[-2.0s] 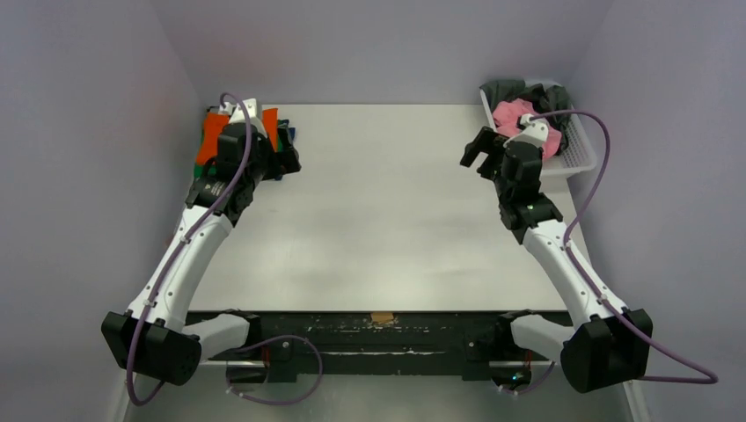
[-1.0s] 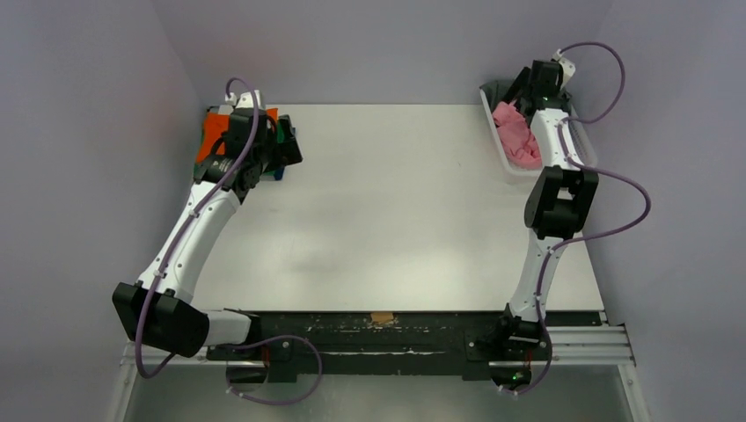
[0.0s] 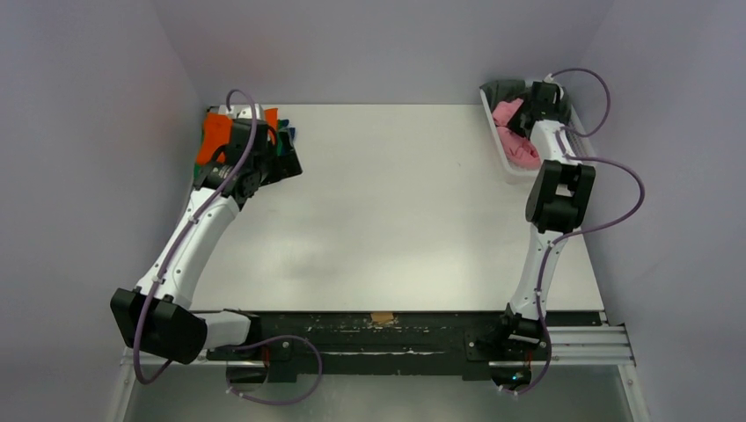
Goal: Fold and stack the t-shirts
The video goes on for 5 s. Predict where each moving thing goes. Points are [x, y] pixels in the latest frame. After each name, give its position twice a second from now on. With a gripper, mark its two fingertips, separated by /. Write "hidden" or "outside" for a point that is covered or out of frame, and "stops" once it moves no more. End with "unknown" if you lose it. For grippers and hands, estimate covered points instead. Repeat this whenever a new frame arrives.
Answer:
pink t-shirt: [525, 132] [519, 105] [434, 123] [360, 180] [401, 205] [401, 205] [401, 205] [403, 205] [403, 206] [403, 209] [395, 182]
robot's left gripper: [261, 175]/[295, 164] [261, 178]/[295, 167] [255, 177]/[289, 165] [240, 178]/[274, 162] [272, 199]/[300, 183] [305, 198]/[332, 184] [320, 198]/[344, 185] [351, 190]/[351, 190] [340, 185]/[340, 185] [335, 190]/[335, 190] [320, 149]/[320, 149]
robot's right gripper: [511, 124]/[511, 124] [520, 54]/[520, 54] [438, 21]/[438, 21] [413, 99]/[413, 99] [493, 174]/[519, 189] [427, 180]/[454, 181] [426, 187]/[452, 188] [431, 194]/[457, 196] [427, 190]/[447, 192] [439, 197]/[440, 197] [466, 158]/[466, 158]

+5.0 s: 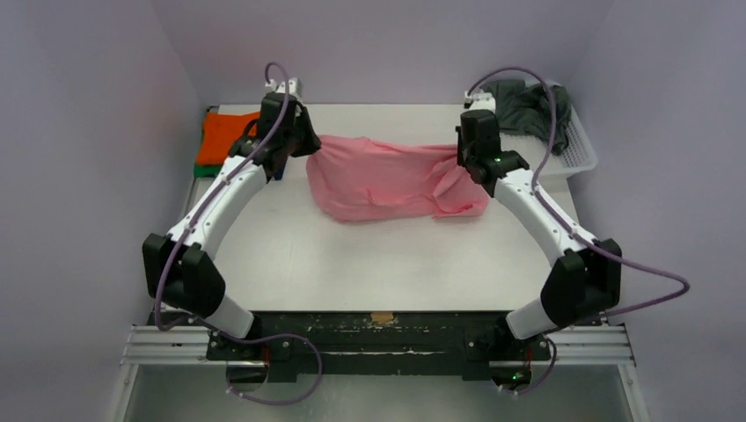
pink t-shirt: [394, 180] [375, 141] [353, 192] [350, 211] [355, 228] [356, 228] [356, 228] [356, 228] [360, 222] [369, 217] [369, 217]
robot's left gripper: [318, 141]/[318, 141] [259, 82]/[259, 82] [214, 92]/[214, 92] [285, 82]/[296, 81] [278, 134]/[310, 130] [307, 187]/[336, 178] [308, 208]/[335, 197] [307, 213]/[334, 202] [303, 217]/[331, 205] [298, 221]/[326, 210] [297, 219]/[326, 207]
robot's right gripper: [469, 149]/[469, 149] [491, 107]/[491, 107] [502, 131]/[502, 131] [441, 142]/[453, 137] [435, 170]/[460, 164] [446, 210]/[461, 208] [446, 217]/[454, 215] [451, 213]/[451, 213] [454, 182]/[454, 182] [460, 201]/[463, 200] [459, 196]/[462, 195]

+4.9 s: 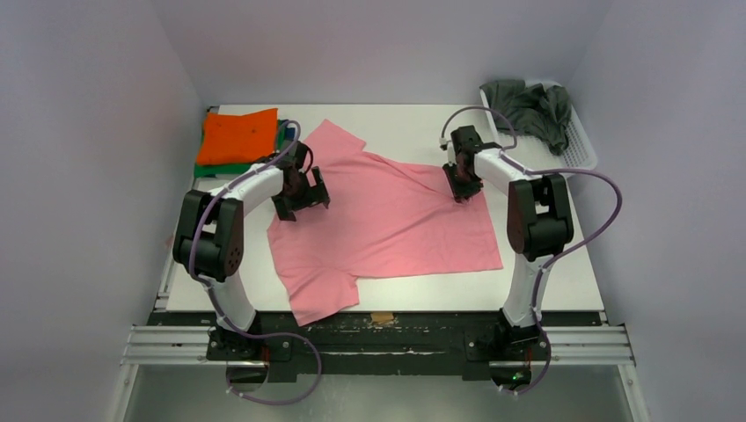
pink t-shirt: [369, 217] [369, 217] [371, 216] [373, 213] [374, 212] [374, 212] [380, 205] [386, 193] stops
robot's left gripper: [297, 219]/[326, 207] [297, 219]/[325, 207] [295, 216]/[323, 204] [297, 199]/[325, 187] [304, 183]/[332, 170] [326, 181]/[348, 163] [344, 160]/[362, 139] [345, 144]/[359, 120] [325, 150]/[348, 131] [310, 276]/[335, 269] [317, 290]/[326, 287]
robot's right gripper: [458, 199]/[462, 197] [464, 192]/[464, 192] [469, 167]/[469, 167] [472, 134]/[479, 133] [449, 133]/[473, 131] [423, 178]/[445, 179] [430, 161]/[452, 167] [437, 143]/[459, 150] [446, 143]/[472, 150] [458, 171]/[485, 181] [460, 168]/[486, 179]

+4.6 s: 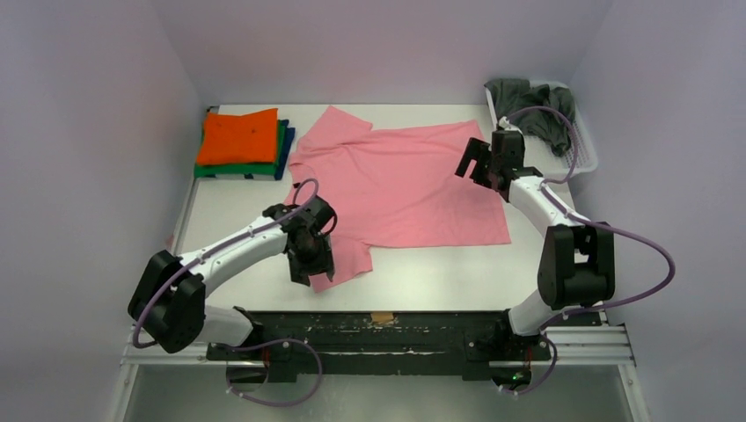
robot's left gripper: [313, 284]/[330, 279] [317, 290]/[326, 287] [320, 289]/[320, 289] [318, 288]/[318, 288] [316, 288]/[316, 288] [312, 306]/[312, 306] [332, 280]/[332, 280] [327, 231]/[327, 231] [316, 196]/[316, 196] [317, 167]/[317, 167] [300, 157]/[329, 148]
robot's right gripper: [459, 169]/[485, 179] [460, 169]/[486, 179] [475, 190]/[501, 204] [504, 234]/[513, 241] [503, 239]/[504, 240] [504, 256]/[504, 256] [498, 247]/[498, 247] [494, 217]/[494, 217] [501, 193]/[501, 193] [500, 193]/[500, 193] [493, 174]/[513, 185]

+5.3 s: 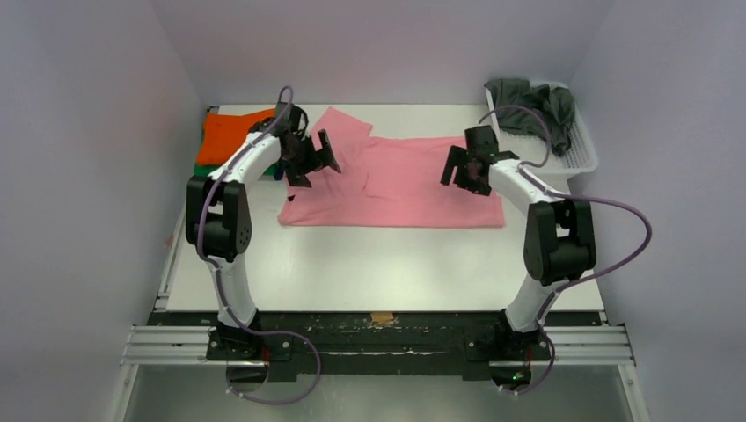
pink t-shirt: [385, 177] [386, 184] [402, 202] [414, 226] [414, 238] stops
robot's left gripper: [313, 184]/[339, 171] [318, 211]/[343, 196] [330, 244]/[357, 231] [338, 281]/[366, 267] [326, 288]/[356, 274] [329, 244]/[360, 232] [330, 151]/[357, 139] [332, 150]/[352, 135] [340, 159]/[362, 145] [341, 171]/[350, 168] [344, 169]/[344, 169]
robot's right gripper: [447, 182]/[471, 189] [431, 200]/[456, 206] [447, 219]/[473, 228] [473, 236]/[498, 250] [474, 249]/[499, 267] [481, 222]/[508, 242] [482, 190]/[509, 208] [481, 192]/[508, 209] stops

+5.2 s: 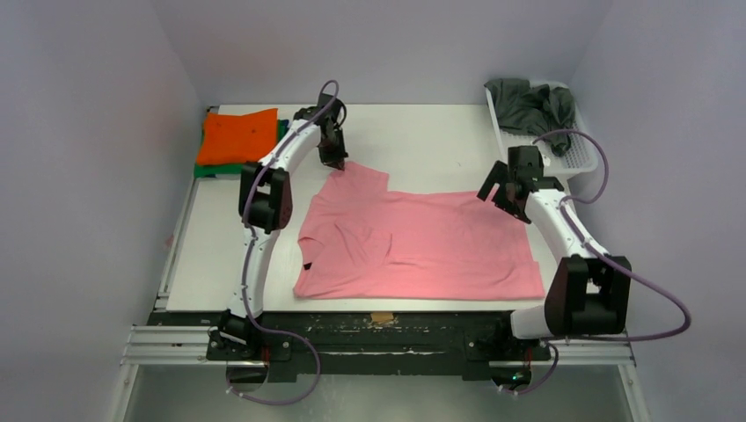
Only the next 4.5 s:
pink t-shirt: [414, 240] [414, 240] [414, 240] [414, 240] [414, 240] [415, 242] [418, 249] [420, 258] stops
robot's left gripper: [344, 168]/[344, 168] [344, 156]/[344, 156] [344, 164]/[344, 164] [345, 158]/[345, 158] [344, 156]/[344, 156] [351, 174]/[351, 174] [344, 216]/[344, 216] [336, 245]/[336, 245] [327, 256]/[327, 256] [312, 292]/[331, 287]
robot's right gripper: [485, 197]/[513, 213] [489, 185]/[514, 195] [480, 183]/[503, 192] [492, 192]/[503, 196] [501, 196]/[501, 196] [500, 199]/[500, 199] [499, 214]/[499, 214] [505, 221]/[505, 221] [512, 227]/[512, 227] [505, 253]/[534, 266]

